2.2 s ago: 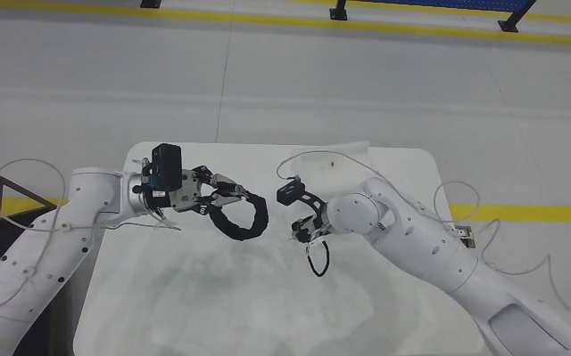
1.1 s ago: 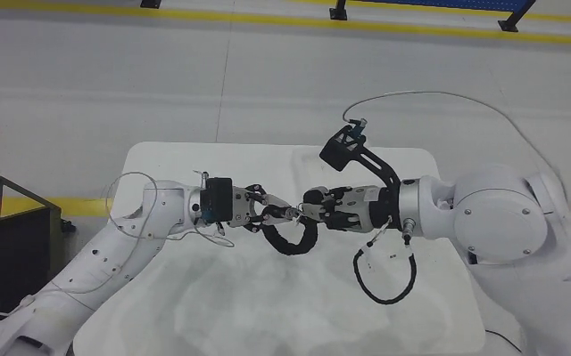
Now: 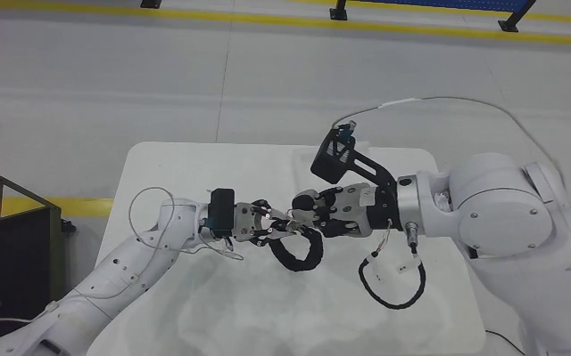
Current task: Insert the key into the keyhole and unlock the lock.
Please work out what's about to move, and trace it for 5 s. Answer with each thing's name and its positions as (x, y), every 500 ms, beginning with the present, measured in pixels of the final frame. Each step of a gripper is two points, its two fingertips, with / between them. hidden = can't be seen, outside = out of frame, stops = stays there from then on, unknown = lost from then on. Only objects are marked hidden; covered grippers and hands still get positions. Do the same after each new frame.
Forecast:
right gripper: (293, 207)/(290, 214) (292, 205)/(290, 212) (291, 203)/(290, 210) (296, 204)/(295, 211) (296, 205)/(296, 212) (294, 205)/(293, 212) (294, 206)/(293, 213) (297, 212)/(295, 219) (300, 219)/(297, 226) (302, 208)/(295, 223) (304, 198)/(294, 220)

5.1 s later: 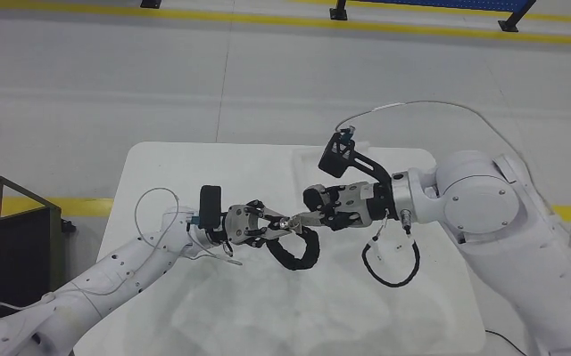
black chain lock: (293, 245) (292, 243) (291, 242) (292, 241) (292, 240) (287, 234) (285, 232) (289, 234) (294, 236) stops
silver key with ring: (296, 223) (297, 222) (297, 221) (297, 221) (298, 218) (294, 207) (292, 200) (297, 203) (302, 208) (304, 211) (306, 214)
left gripper: (292, 221)/(291, 232) (292, 219)/(291, 231) (292, 218)/(291, 229) (294, 218)/(293, 229) (293, 216)/(293, 227) (289, 208)/(287, 219) (288, 205)/(287, 216) (293, 207)/(292, 217) (301, 207)/(299, 217) (301, 210)/(300, 222) (301, 214)/(301, 226)
right gripper: (304, 196)/(294, 220) (303, 204)/(295, 221) (301, 211)/(297, 221) (297, 214)/(294, 221) (304, 209)/(302, 216) (319, 192)/(308, 238) (326, 180)/(310, 257) (316, 184)/(308, 255) (297, 193)/(303, 249) (299, 188)/(306, 246) (301, 182)/(308, 242)

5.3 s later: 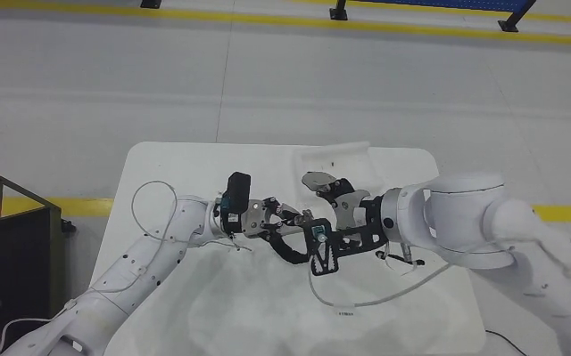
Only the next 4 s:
silver key with ring: (307, 215) (307, 219) (308, 223) (308, 227) (306, 231) (305, 235) (309, 235) stops
left gripper: (301, 215)/(302, 229) (302, 218)/(303, 232) (303, 220)/(303, 234) (302, 221)/(302, 237) (295, 211)/(294, 239) (289, 201)/(285, 242) (274, 144)/(269, 203) (262, 88)/(256, 161) (259, 57)/(253, 138)
right gripper: (302, 179)/(310, 240) (305, 194)/(310, 237) (307, 208)/(310, 235) (310, 216)/(310, 233) (317, 198)/(310, 239) (324, 181)/(309, 245) (336, 136)/(320, 203) (351, 94)/(339, 162) (364, 70)/(354, 141)

